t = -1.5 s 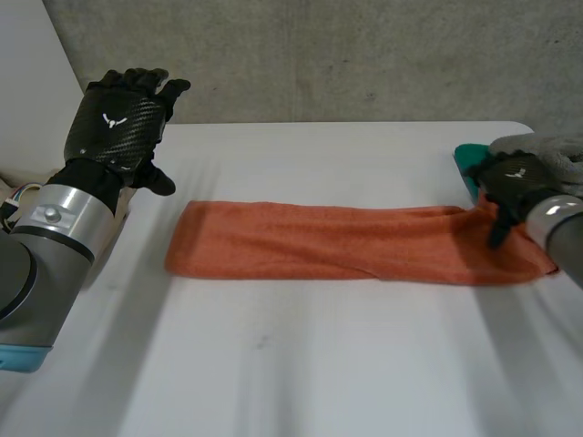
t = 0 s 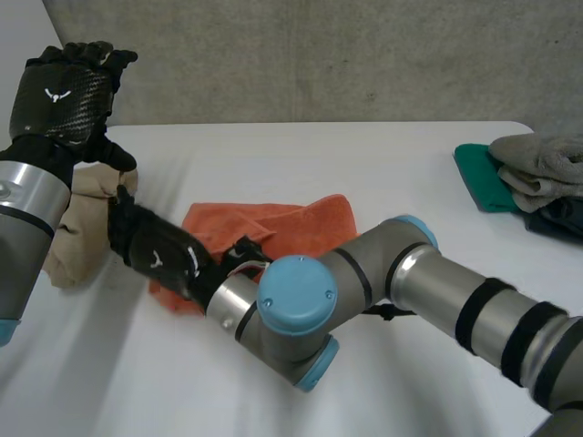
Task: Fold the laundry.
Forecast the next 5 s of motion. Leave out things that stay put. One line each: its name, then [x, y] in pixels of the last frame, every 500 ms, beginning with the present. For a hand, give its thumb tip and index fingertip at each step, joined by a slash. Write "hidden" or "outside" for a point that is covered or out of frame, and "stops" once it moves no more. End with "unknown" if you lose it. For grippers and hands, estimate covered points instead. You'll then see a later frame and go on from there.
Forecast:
orange towel: [252, 254] [249, 255] [246, 256] [250, 257] [279, 260] [299, 265] [284, 277] [274, 284] [271, 281] [271, 275] [269, 243]
left robot hand: [132, 166]/[135, 56] [132, 188]/[135, 90] [131, 210]/[134, 125] [134, 231]/[138, 155] [151, 249]/[158, 165] [173, 267]/[184, 178] [221, 287]/[232, 203] [245, 298]/[252, 217] [244, 248]/[269, 151] [274, 274]/[332, 165] [265, 264]/[315, 156]
right robot hand: [137, 253]/[113, 204] [207, 260]/[185, 214] [278, 266]/[257, 223] [331, 270]/[311, 231] [314, 261]/[291, 227] [301, 259]/[276, 225] [309, 281]/[281, 223] [316, 300]/[283, 227] [323, 302]/[289, 219] [289, 311]/[279, 235] [285, 263]/[270, 225]

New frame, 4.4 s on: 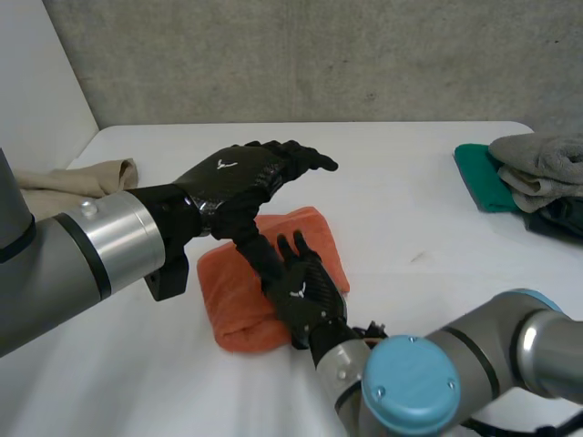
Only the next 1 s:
orange towel: [271, 281] [269, 249] [333, 144]
left robot hand: [276, 276]/[335, 167] [267, 266]/[318, 158] [258, 212]/[302, 88]
right robot hand: [290, 320]/[281, 238] [285, 273]/[272, 227] [353, 140]/[343, 98]

